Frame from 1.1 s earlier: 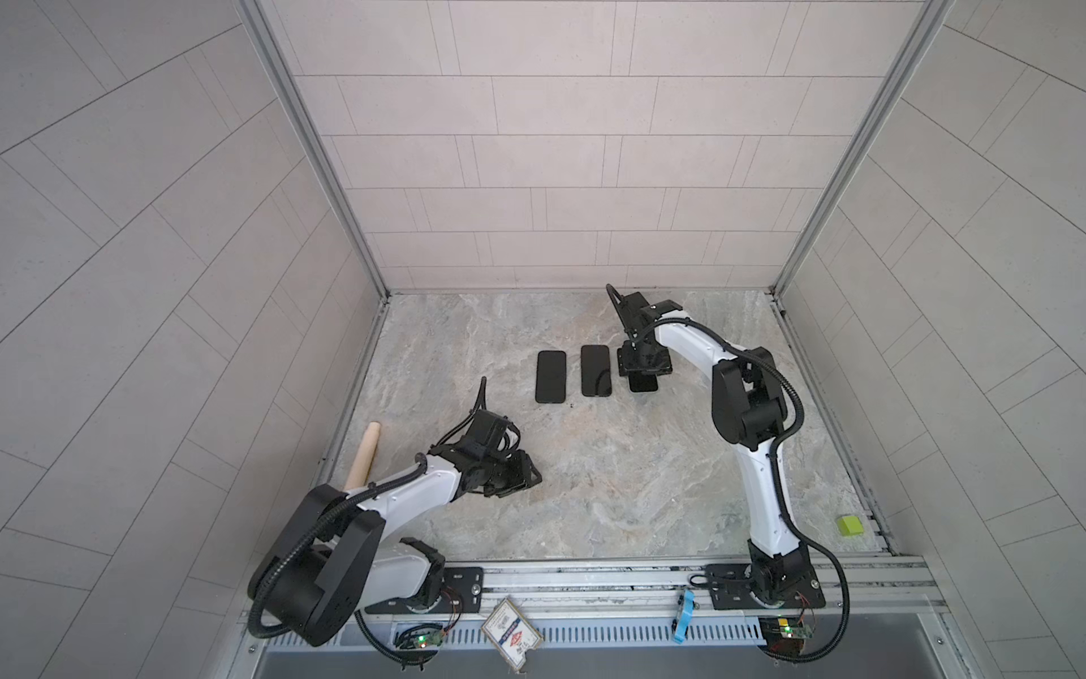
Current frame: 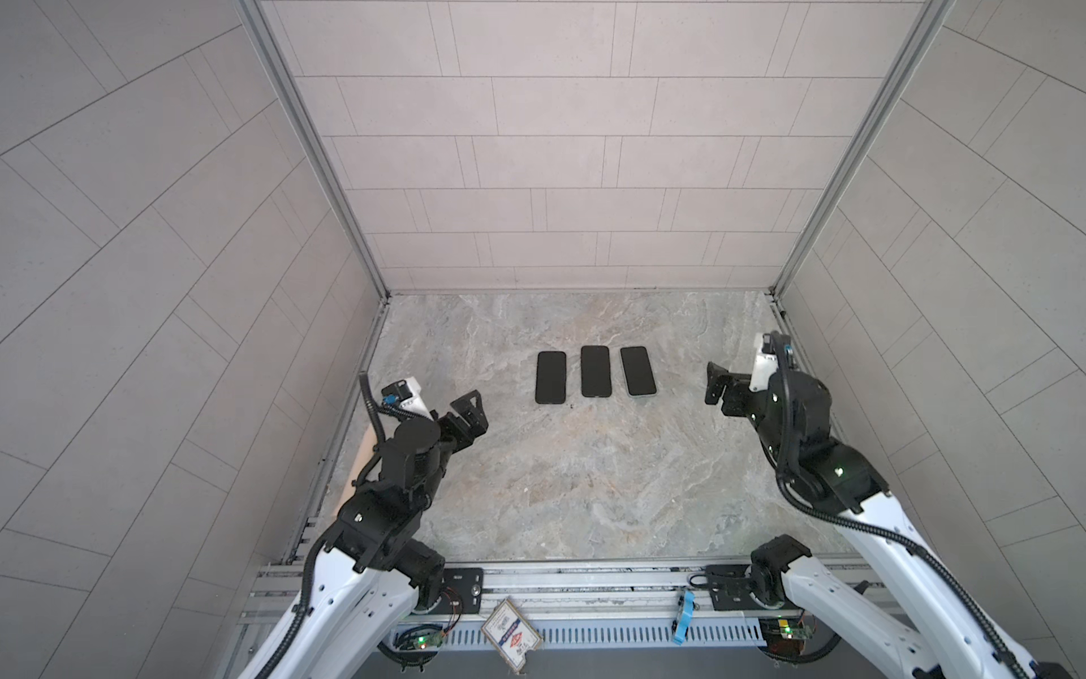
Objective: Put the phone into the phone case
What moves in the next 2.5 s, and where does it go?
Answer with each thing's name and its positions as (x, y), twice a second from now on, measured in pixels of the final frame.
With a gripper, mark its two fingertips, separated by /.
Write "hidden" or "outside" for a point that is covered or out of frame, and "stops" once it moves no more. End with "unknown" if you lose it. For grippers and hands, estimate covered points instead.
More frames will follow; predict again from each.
left gripper: (424, 412)/(477, 394) (406, 417)/(457, 395) (412, 419)/(470, 411) (410, 387)/(471, 379) stops
right gripper: (711, 363)/(767, 367) (701, 397)/(759, 392) (691, 406)/(747, 397) (693, 393)/(747, 385) (699, 380)/(755, 377) (697, 382)/(755, 379)

